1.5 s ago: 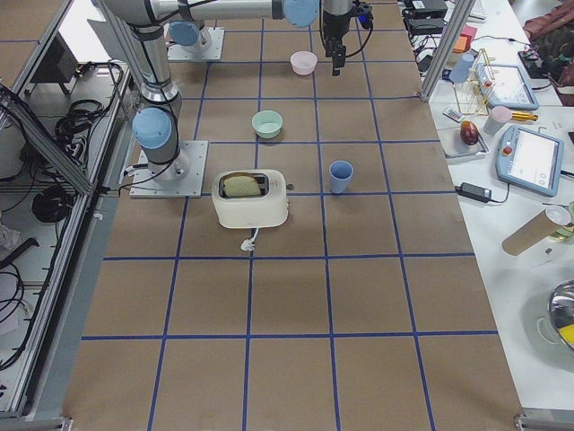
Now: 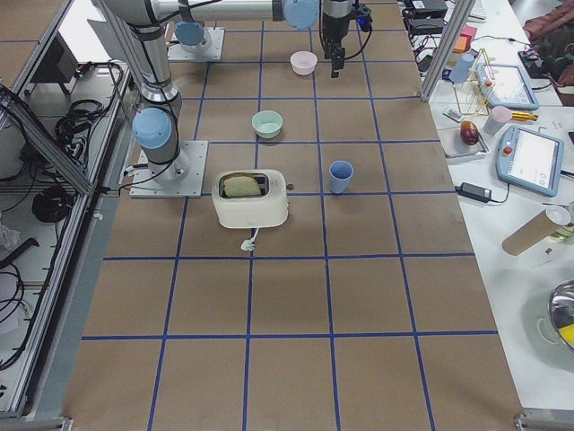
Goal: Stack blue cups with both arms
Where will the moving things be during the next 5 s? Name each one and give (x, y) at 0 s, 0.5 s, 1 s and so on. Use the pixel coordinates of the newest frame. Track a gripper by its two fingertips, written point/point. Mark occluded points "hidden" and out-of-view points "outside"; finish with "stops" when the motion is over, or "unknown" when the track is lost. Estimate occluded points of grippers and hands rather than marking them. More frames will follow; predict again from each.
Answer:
blue cup: hidden hidden hidden hidden hidden (348, 0) (354, 3) (359, 6) (358, 34) (357, 65) (361, 81)
robot's left gripper: outside outside outside outside outside outside outside (360, 1)/(360, 1) (360, 33)/(360, 33) (358, 63)/(359, 64) (362, 78)/(363, 78)
robot's right gripper: (328, 60)/(334, 77) (329, 62)/(335, 80) (337, 84)/(343, 103) (347, 112)/(353, 132) (354, 134)/(360, 155) (349, 152)/(353, 174) (341, 166)/(343, 188) (338, 174)/(340, 194) (339, 180)/(340, 192) (340, 185)/(340, 186) (344, 176)/(344, 177)

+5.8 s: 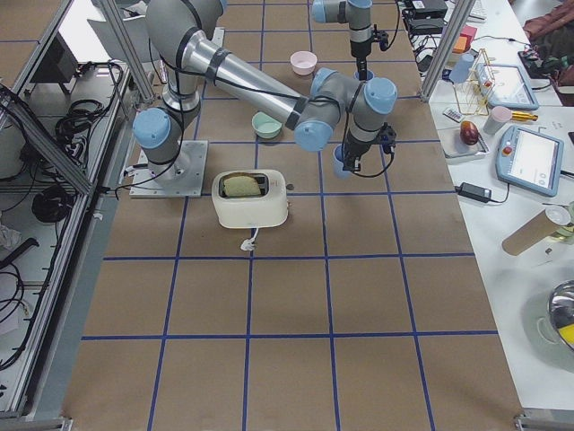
blue cup: (344, 161) (348, 129) (357, 100) (367, 71) (369, 59) (367, 58) (366, 62) (365, 66) (364, 70) stops
robot's left gripper: (362, 79)/(363, 84) (354, 31)/(357, 43) outside/(331, 9) outside outside stops
robot's right gripper: (345, 168)/(345, 169) (350, 136)/(351, 137) (356, 93)/(356, 94) (368, 69)/(368, 70) (367, 60)/(367, 60) (365, 64)/(365, 65) (365, 66)/(365, 67) (364, 70)/(364, 71) (362, 74)/(362, 75) (364, 73)/(363, 77) (372, 66)/(372, 80)

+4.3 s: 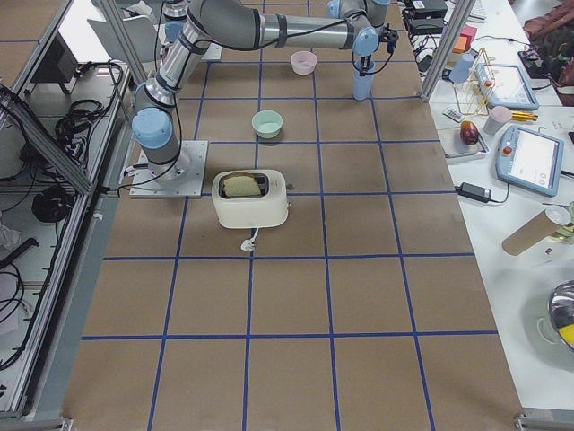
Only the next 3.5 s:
robot's right gripper: (362, 74)/(362, 76) (370, 67)/(369, 76) (367, 73)/(369, 90) (329, 70)/(331, 88) (314, 61)/(317, 78) (318, 57)/(322, 74) stops

